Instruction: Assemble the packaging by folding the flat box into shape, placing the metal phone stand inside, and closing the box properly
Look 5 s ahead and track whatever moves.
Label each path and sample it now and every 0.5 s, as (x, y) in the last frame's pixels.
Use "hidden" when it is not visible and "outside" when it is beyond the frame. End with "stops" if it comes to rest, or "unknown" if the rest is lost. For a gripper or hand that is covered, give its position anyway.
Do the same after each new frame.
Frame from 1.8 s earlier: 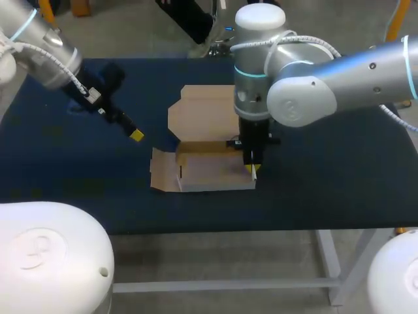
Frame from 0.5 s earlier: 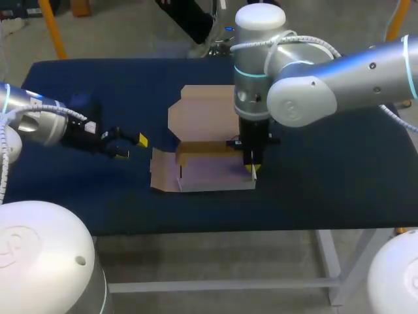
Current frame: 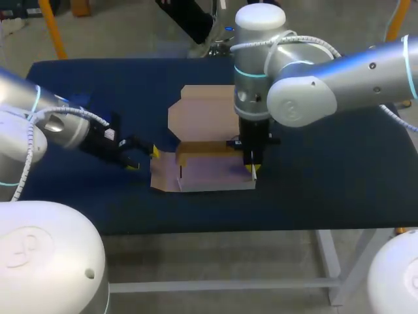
robot's left gripper: (143, 159) (153, 165) (160, 163) (169, 158) (172, 155) (145, 148) (133, 156) (133, 165) (137, 169) (142, 169) (151, 169)

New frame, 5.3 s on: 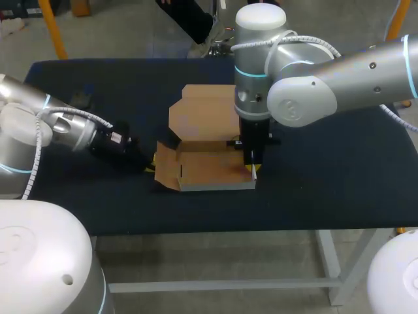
robot's left gripper: (155, 166) (158, 161) (162, 161) (165, 160) (168, 159) (172, 159) (175, 159) (177, 159) (179, 161) (181, 162) (182, 164)

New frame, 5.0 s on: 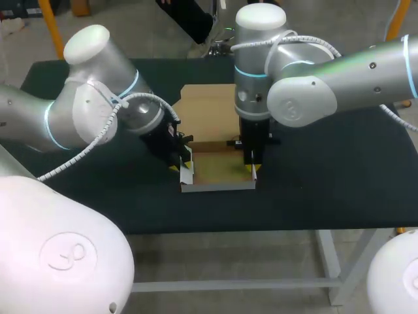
robot's left gripper: (182, 164) (181, 166) (180, 166) (180, 166) (181, 165) (181, 165) (180, 165) (177, 165) stops
robot's right gripper: (255, 168) (255, 168) (255, 167) (254, 167) (252, 164) (260, 162) (276, 165) (286, 170) (289, 172) stops

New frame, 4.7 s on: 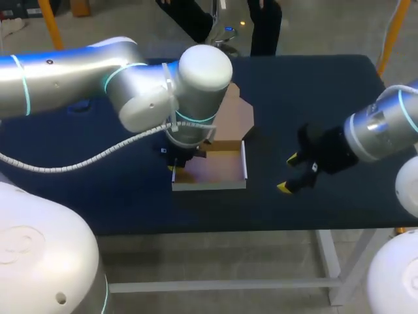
robot's left gripper: (174, 166) (175, 165) (176, 157) (157, 158) (138, 160) (130, 163) (117, 161) (108, 151) (100, 144) (97, 144) (96, 145)
robot's right gripper: (289, 173) (288, 173) (287, 171) (290, 171) (294, 170) (301, 171) (317, 170) (339, 158) (349, 147) stops

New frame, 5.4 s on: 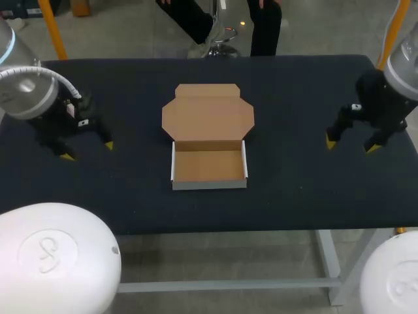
robot's left gripper: (89, 148) (83, 149) (74, 156) (72, 156) (73, 156) (83, 155) (80, 152) (78, 144) (74, 136) (73, 129) (71, 126)

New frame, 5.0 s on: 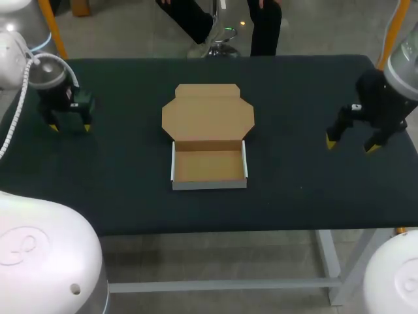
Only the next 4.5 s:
robot's left gripper: (71, 126) (71, 122) (72, 119) (73, 115) (75, 114) (76, 111) (76, 109) (78, 105) (79, 103) (80, 101)

